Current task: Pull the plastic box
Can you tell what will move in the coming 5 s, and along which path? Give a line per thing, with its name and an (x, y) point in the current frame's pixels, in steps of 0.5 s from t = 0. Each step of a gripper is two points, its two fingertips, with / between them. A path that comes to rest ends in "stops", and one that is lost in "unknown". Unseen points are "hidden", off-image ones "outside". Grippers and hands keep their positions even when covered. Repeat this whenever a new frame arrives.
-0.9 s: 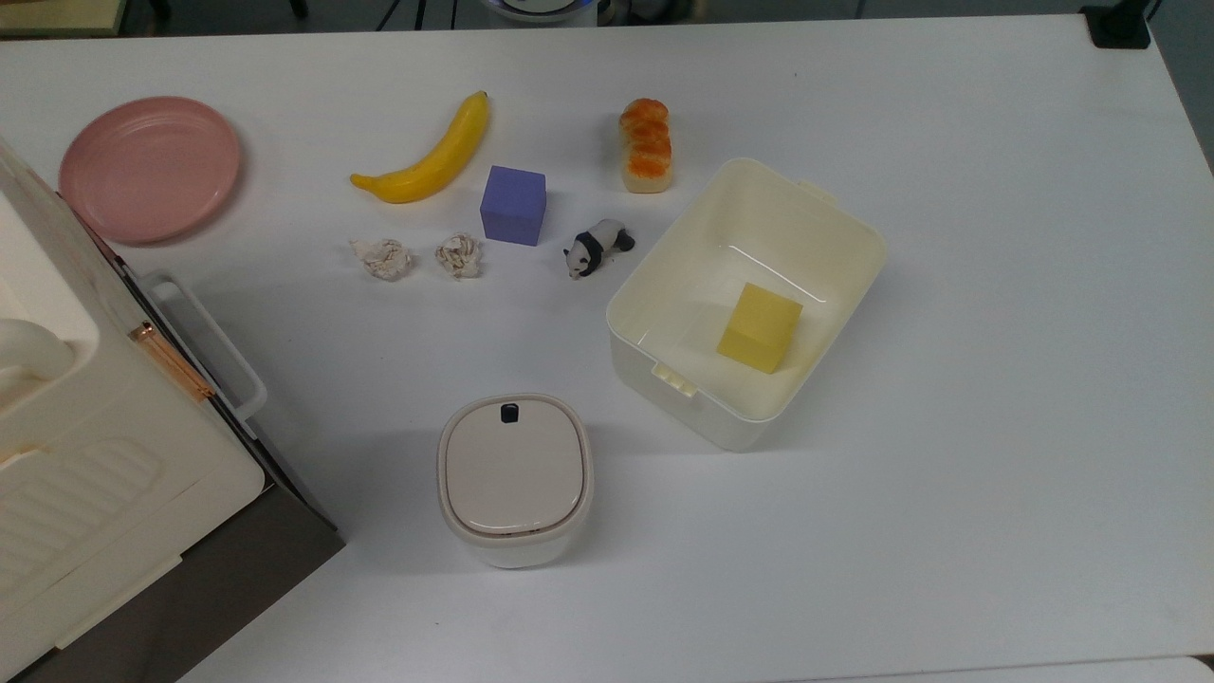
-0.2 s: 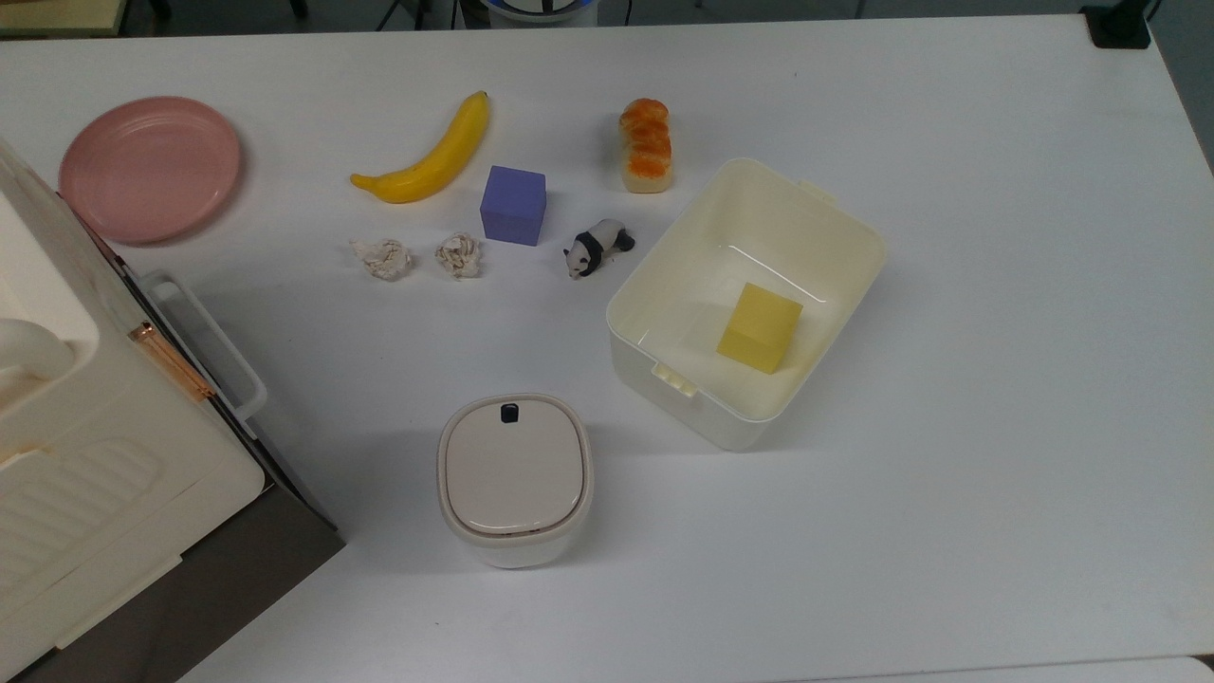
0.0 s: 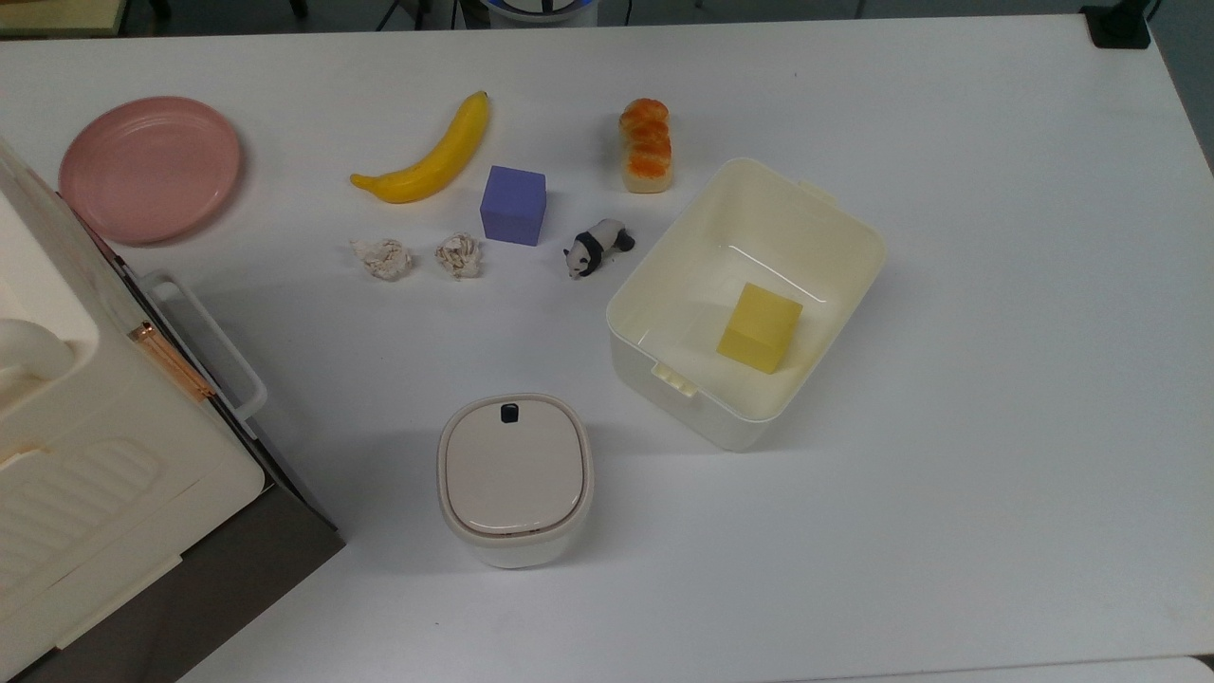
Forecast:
cream plastic box: (746, 304) (746, 304) (746, 304) (746, 304) (746, 304) (746, 304) (746, 304) (734, 298) (701, 278) (674, 264) (668, 262)
yellow cube: (759, 328) (759, 328) (759, 328) (759, 328) (759, 328) (759, 328) (759, 328) (749, 321) (720, 301) (695, 287) (689, 285)
gripper: (435, 8)/(543, 8) (442, 19)/(550, 17) (492, 61)/(596, 38) (622, 152)/(699, 102) (679, 243)/(739, 190) (683, 256)/(733, 199) (682, 272)/(726, 216) (657, 275)/(698, 219) (613, 245)/(656, 190) (587, 226)/(630, 172) (605, 213)/(673, 175)

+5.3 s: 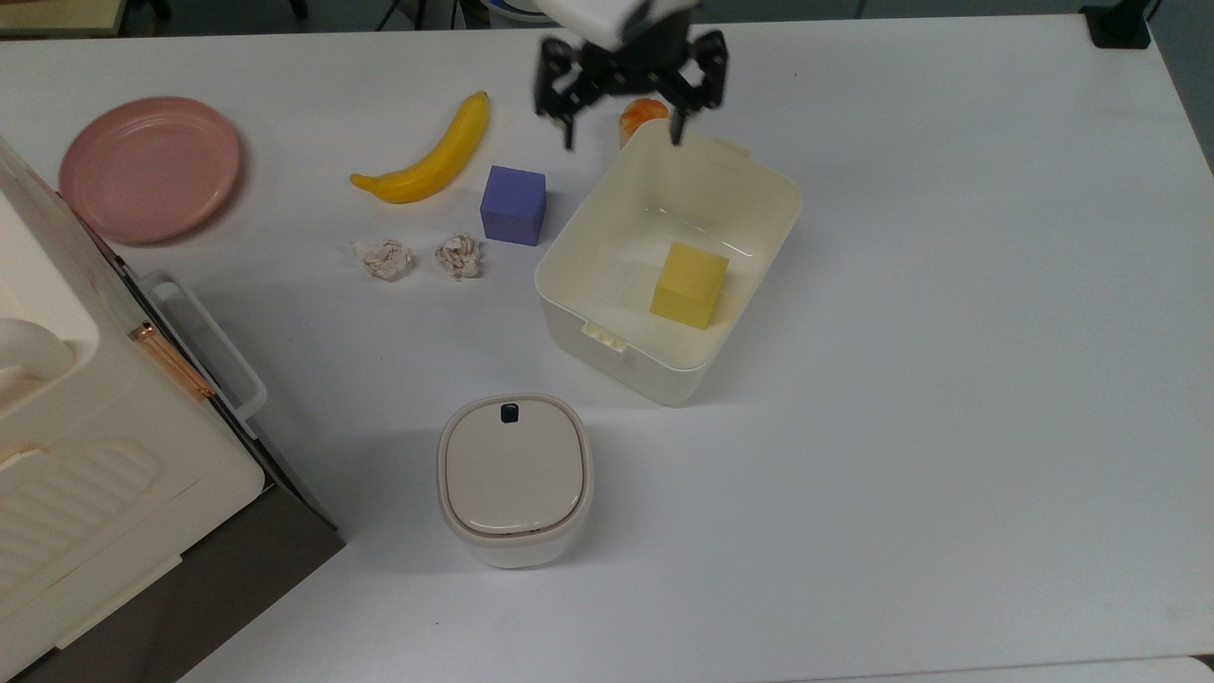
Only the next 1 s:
gripper: (572, 142)/(669, 138) (463, 5)/(569, 24) (447, 8)/(552, 25)

